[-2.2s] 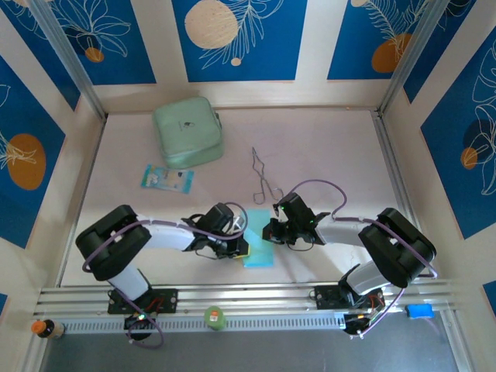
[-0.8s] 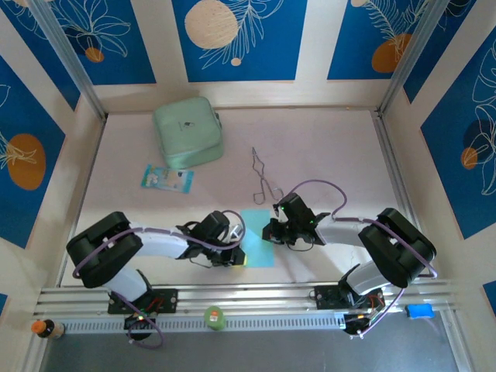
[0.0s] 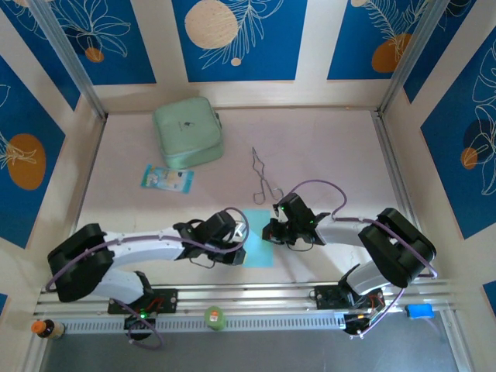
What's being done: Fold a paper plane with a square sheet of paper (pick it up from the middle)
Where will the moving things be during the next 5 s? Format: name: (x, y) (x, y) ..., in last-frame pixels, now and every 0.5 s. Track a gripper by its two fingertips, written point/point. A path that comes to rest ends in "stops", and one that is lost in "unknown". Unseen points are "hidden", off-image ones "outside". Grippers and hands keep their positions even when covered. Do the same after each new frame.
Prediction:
robot's left gripper: (243, 259)/(243, 259) (246, 266)/(246, 266) (244, 269)/(244, 269) (240, 236)/(240, 236) (251, 218)/(252, 218) (252, 219)/(252, 219) (251, 218)/(252, 218) (251, 218)/(251, 218) (252, 218)/(252, 218) (252, 219)/(252, 219) (249, 218)/(257, 215)
robot's right gripper: (265, 236)/(265, 236) (264, 236)/(264, 236) (264, 236)/(264, 236) (260, 229)/(265, 230) (277, 242)/(284, 246) (273, 255)/(281, 259) (269, 261)/(278, 265) (265, 258)/(273, 261) (262, 247)/(269, 251) (262, 243)/(267, 246) (266, 241)/(267, 241)

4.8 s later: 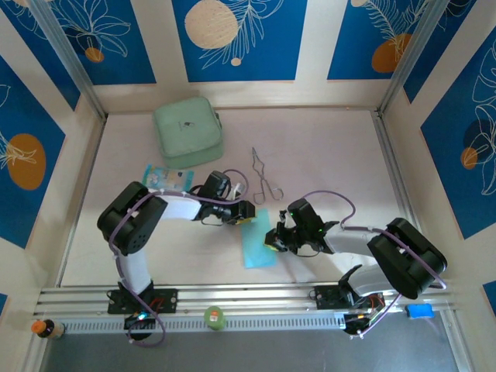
robot's left gripper: (251, 218)/(256, 216) (247, 217)/(254, 216) (251, 233)/(258, 236) (255, 247)/(262, 258) (265, 250)/(272, 268) (263, 244)/(269, 259) (265, 250)/(267, 253) (262, 251)/(262, 251) (257, 249)/(257, 249) (250, 253)/(250, 253) (254, 250)/(254, 250)
robot's right gripper: (265, 242)/(265, 243) (270, 239)/(271, 239) (267, 238)/(271, 241) (269, 233)/(271, 234) (269, 234)/(270, 235) (269, 234)/(270, 235) (269, 234)/(270, 235) (261, 232)/(263, 234) (268, 222)/(278, 229) (277, 237)/(278, 238) (276, 245)/(276, 245)

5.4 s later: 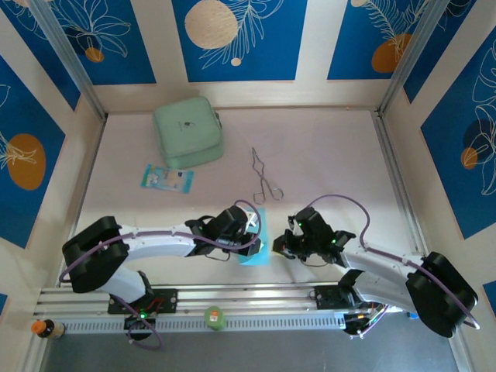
robot's left gripper: (259, 246)/(259, 246) (259, 246)/(259, 246) (258, 243)/(258, 243) (252, 239)/(252, 239) (248, 241)/(248, 241) (250, 243)/(250, 243) (249, 244)/(249, 244) (244, 244)/(244, 244) stops

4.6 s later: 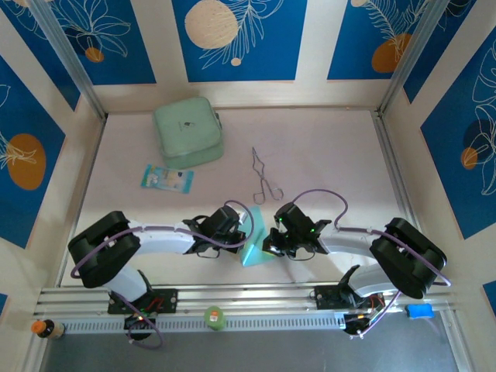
robot's right gripper: (265, 249)/(265, 249) (265, 249)/(265, 249) (265, 249)/(265, 249) (265, 248)/(265, 248) (265, 249)/(265, 249) (267, 248)/(267, 249) (262, 238)/(262, 238) (252, 238)/(252, 238) (256, 242)/(256, 242) (261, 237)/(261, 237) (261, 230)/(261, 230)

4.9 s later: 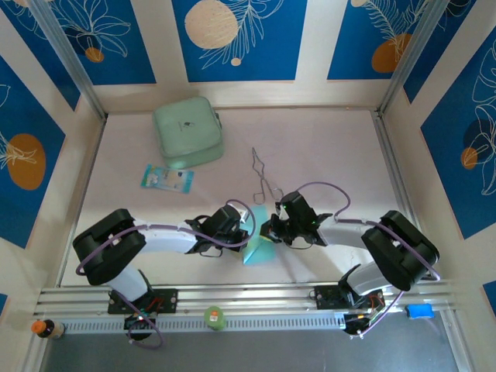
robot's left gripper: (246, 240)/(246, 240) (246, 240)/(246, 240) (246, 240)/(246, 240) (246, 240)/(246, 240) (239, 239)/(244, 240) (248, 237)/(248, 237) (253, 249)/(253, 249) (250, 254)/(250, 254) (244, 260)/(244, 260) (243, 252)/(244, 252) (245, 249)/(245, 249)
robot's right gripper: (261, 233)/(261, 233) (267, 232)/(267, 232) (266, 224)/(266, 224) (258, 236)/(258, 236) stops

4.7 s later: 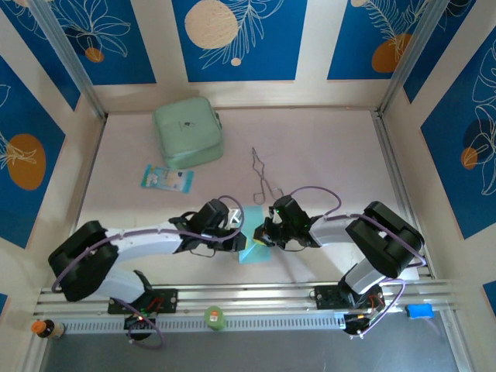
robot's right gripper: (255, 237)/(255, 237) (256, 238)/(256, 238) (250, 242)/(250, 242) (259, 229)/(259, 229) (261, 222)/(261, 222) (253, 232)/(253, 232) (262, 219)/(262, 219) (257, 229)/(257, 229) (254, 234)/(254, 234) (250, 237)/(250, 237) (249, 236)/(249, 236)

